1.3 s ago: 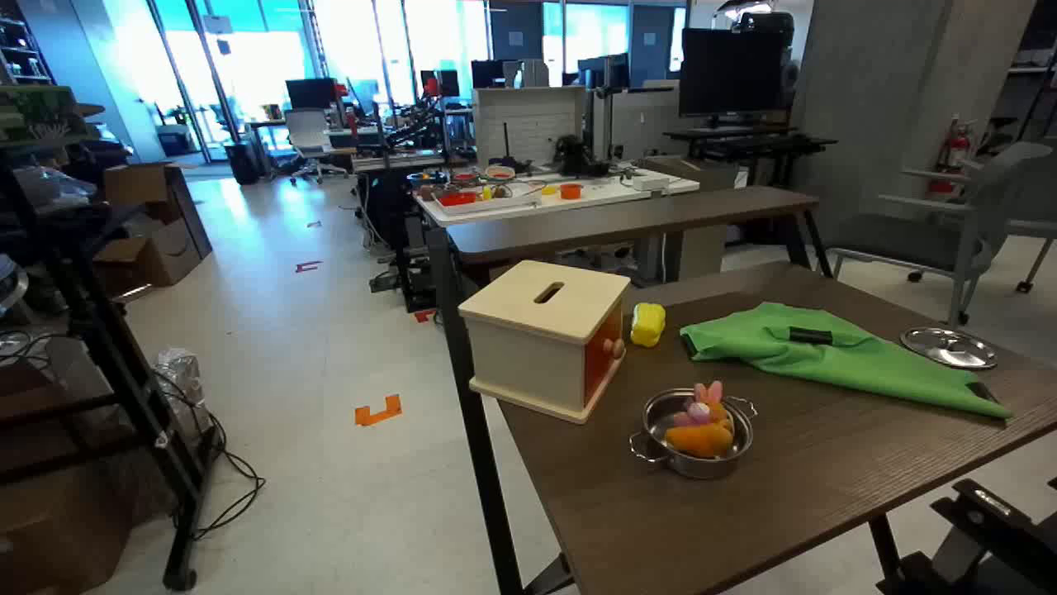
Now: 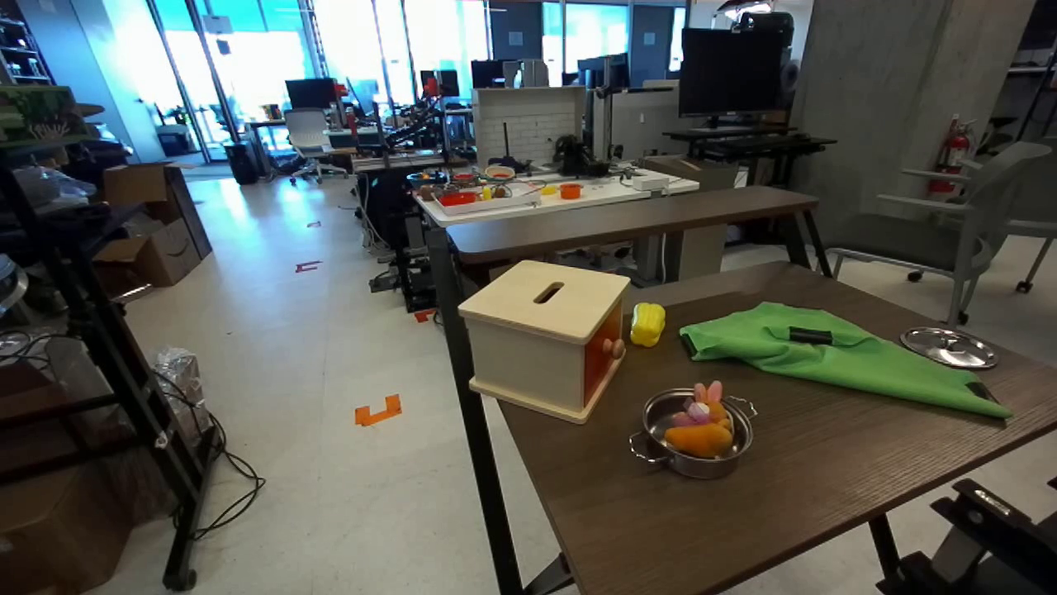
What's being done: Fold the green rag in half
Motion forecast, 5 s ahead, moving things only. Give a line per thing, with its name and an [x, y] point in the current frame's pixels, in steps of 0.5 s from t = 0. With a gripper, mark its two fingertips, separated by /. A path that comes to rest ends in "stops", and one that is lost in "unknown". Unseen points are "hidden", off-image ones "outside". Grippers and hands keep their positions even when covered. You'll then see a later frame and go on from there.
gripper: outside outside outside/[1026, 263] [1055, 325]/[991, 332] [1038, 356]/[971, 364] [1017, 375]/[977, 381] [973, 378]/[972, 378] [967, 367]/[942, 375] [987, 347]/[934, 363] [998, 356]/[945, 372] [993, 377]/[955, 389]

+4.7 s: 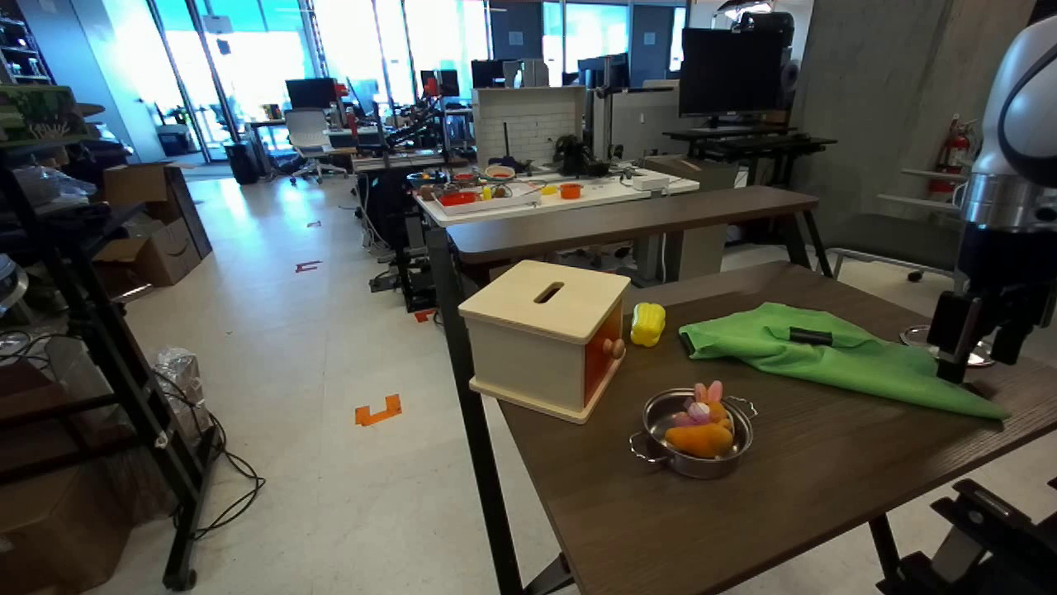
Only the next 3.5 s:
green rag: [826, 354] [830, 354] [835, 351] [828, 342] [811, 333] [797, 336] [791, 340] [788, 340]
gripper: [1001, 364]/[949, 380] [985, 381]/[960, 388] [971, 376]/[970, 376] [956, 313]/[955, 314] [896, 262]/[895, 262] [848, 270]/[847, 271] [821, 300]/[820, 300] [799, 319]/[797, 319]

